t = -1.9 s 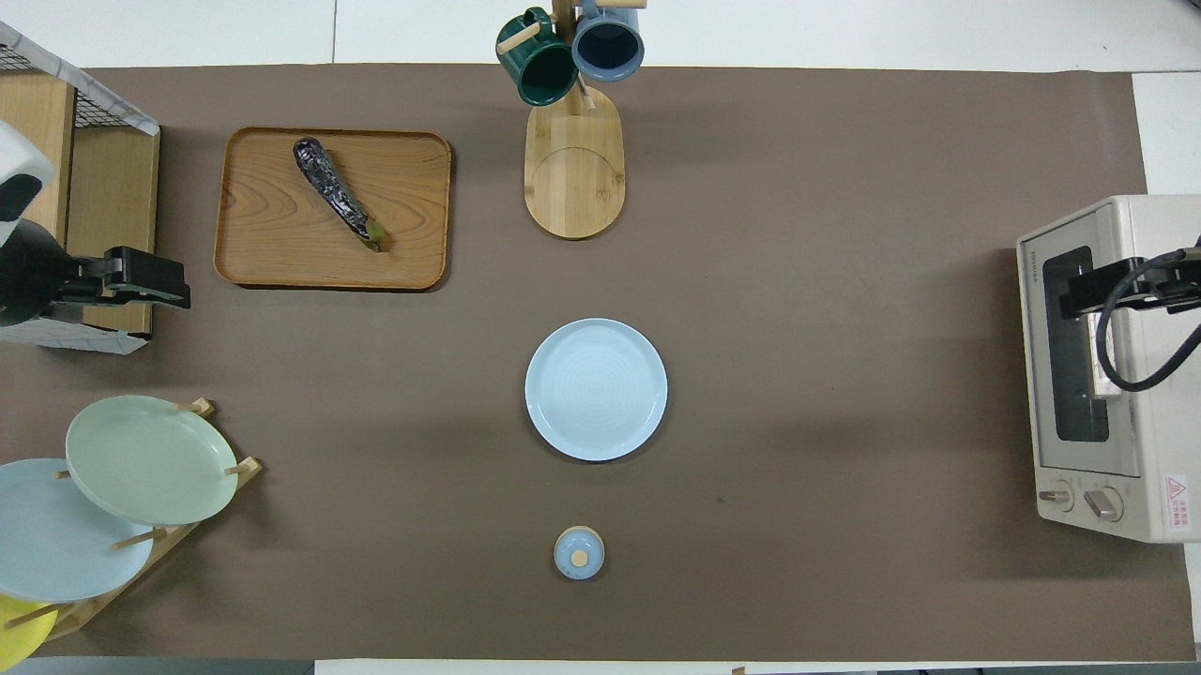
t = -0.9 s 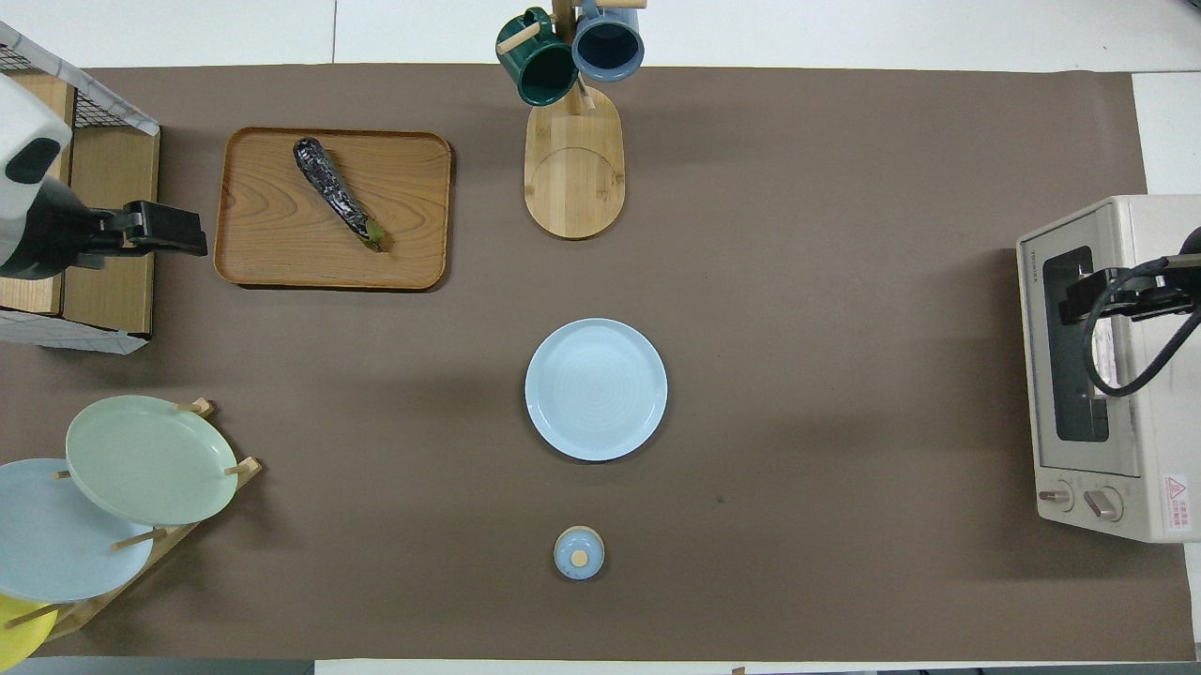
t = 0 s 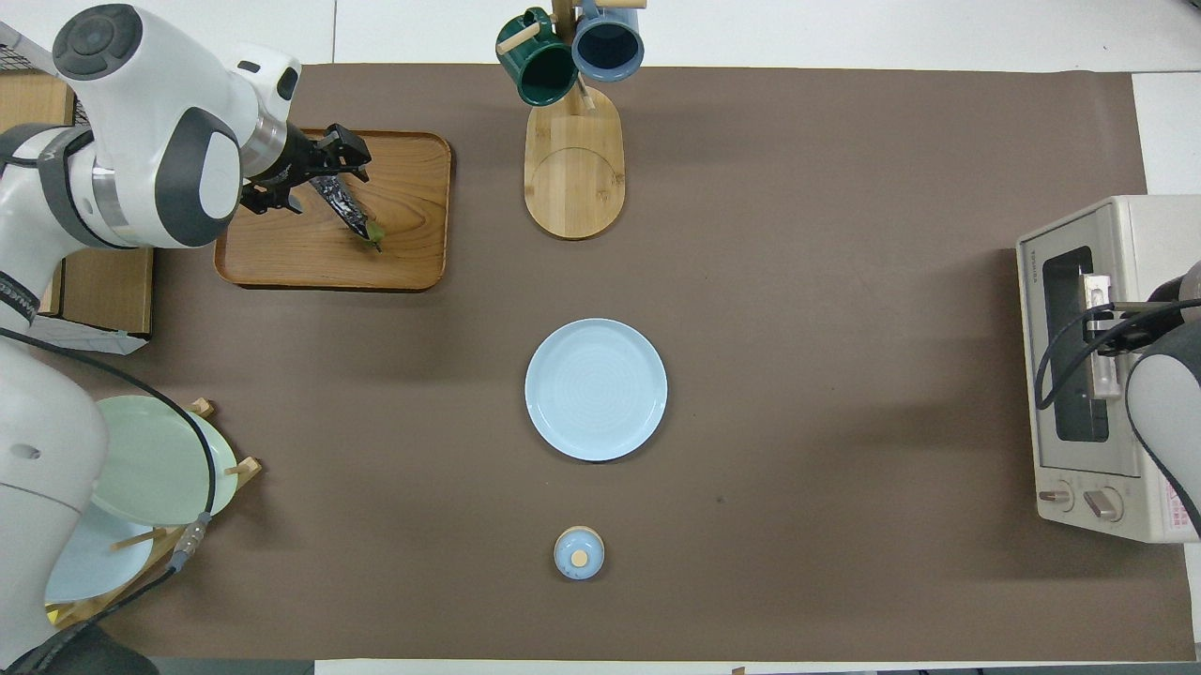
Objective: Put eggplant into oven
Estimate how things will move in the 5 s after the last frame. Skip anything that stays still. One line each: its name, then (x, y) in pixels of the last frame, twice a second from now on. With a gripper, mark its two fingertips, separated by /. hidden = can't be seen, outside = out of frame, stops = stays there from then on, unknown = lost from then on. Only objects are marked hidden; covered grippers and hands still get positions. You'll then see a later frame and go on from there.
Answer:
dark purple eggplant: (338, 193) (338, 193) (336, 196) (345, 193) (445, 275) (539, 360) (578, 386) (587, 389) hidden hidden (587, 388)
toaster oven door: (1077, 343) (1052, 341) (1000, 347) (980, 350) stops
robot's left gripper: (351, 163)/(292, 196) (345, 172)/(295, 210) (339, 186)/(314, 206) (350, 174)/(331, 187) (440, 236)/(415, 248) (558, 351)/(534, 356) (590, 374)/(566, 377) (521, 304)/(446, 321) (316, 245)/(231, 256) (236, 272)/(138, 279) (198, 287)/(93, 296)
robot's right gripper: (1109, 351)/(1108, 351) (1071, 349)/(1070, 349) (938, 336)/(938, 336) (902, 340)/(902, 340) (878, 332)/(878, 332) (848, 321)/(817, 315) (826, 326)/(791, 319) (797, 318)/(764, 312) (603, 335)/(570, 328) (525, 373)/(492, 368) (546, 375)/(513, 372)

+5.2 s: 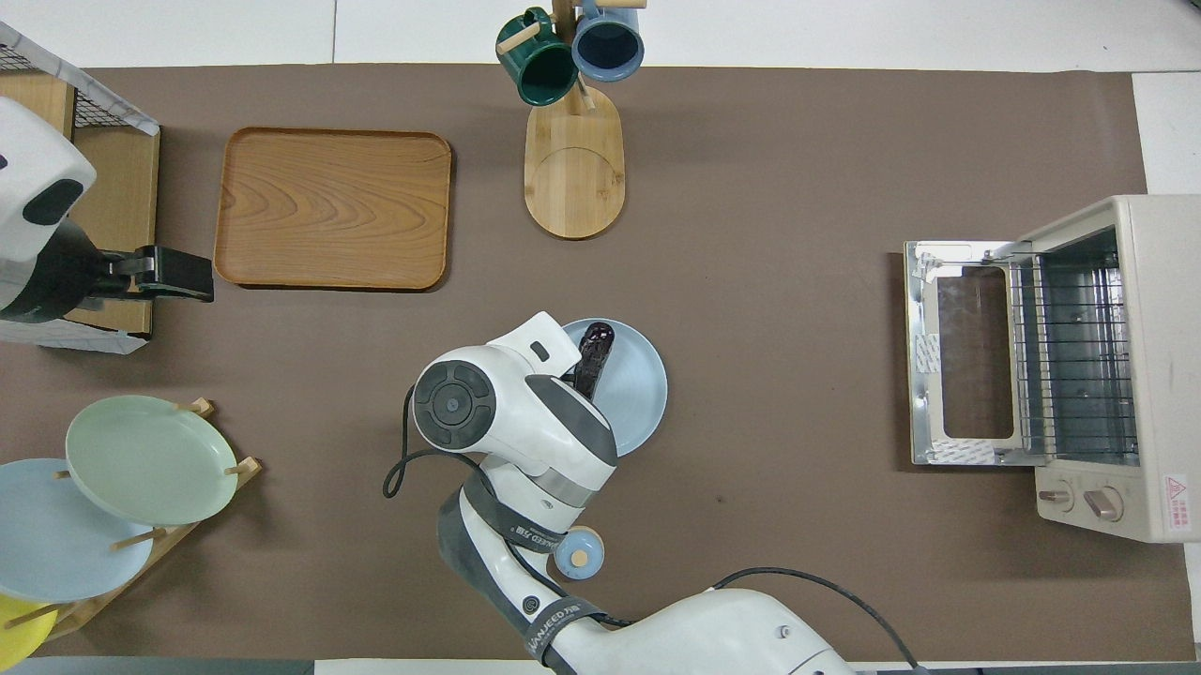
dark purple eggplant: (587, 388) (616, 384) (824, 309) hidden hidden hidden hidden hidden hidden hidden hidden
light blue plate: (597, 388) (623, 384) (820, 309) hidden hidden (1073, 330) hidden hidden (1096, 332) hidden hidden
toaster oven door: (972, 352) (972, 352) (972, 352) (972, 352) (972, 352) (972, 352) (972, 352) (972, 352) (972, 352) (989, 350) (1021, 346)
robot's right gripper: (549, 376)/(517, 374) (569, 375)/(568, 375) (735, 306)/(733, 306) (916, 321)/(914, 321) (988, 327)/(985, 327) (1003, 340)/(988, 341) (942, 316)/(913, 318) (884, 335)/(883, 335) (889, 346)/(889, 346) (899, 343)/(898, 343) (1012, 310)/(1011, 311)

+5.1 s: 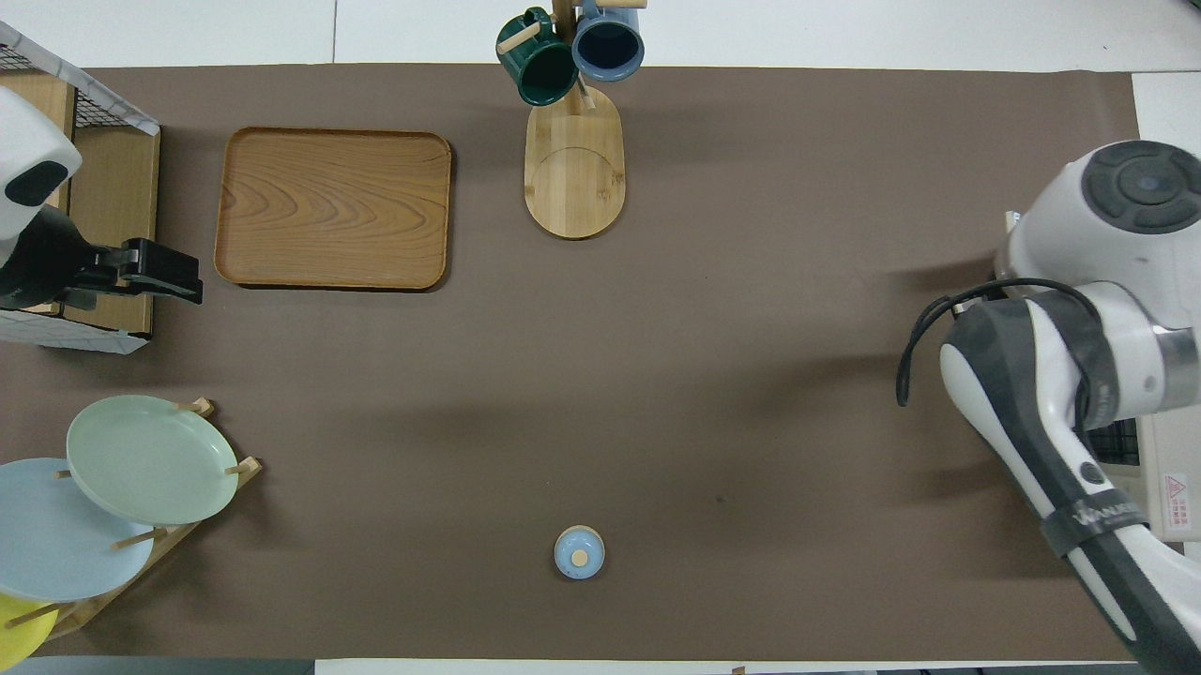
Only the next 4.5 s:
toaster oven door: (1026, 345) (1077, 343) stops
robot's right gripper: (1041, 309)/(1040, 309) (1118, 320)/(1103, 322) (1157, 310)/(1117, 314) (1161, 312)/(1067, 319) (1162, 334)/(1068, 341) (1173, 331)/(1078, 332) (1199, 318)/(1102, 319) outside/(1106, 316) outside/(1110, 314) outside/(1115, 314)

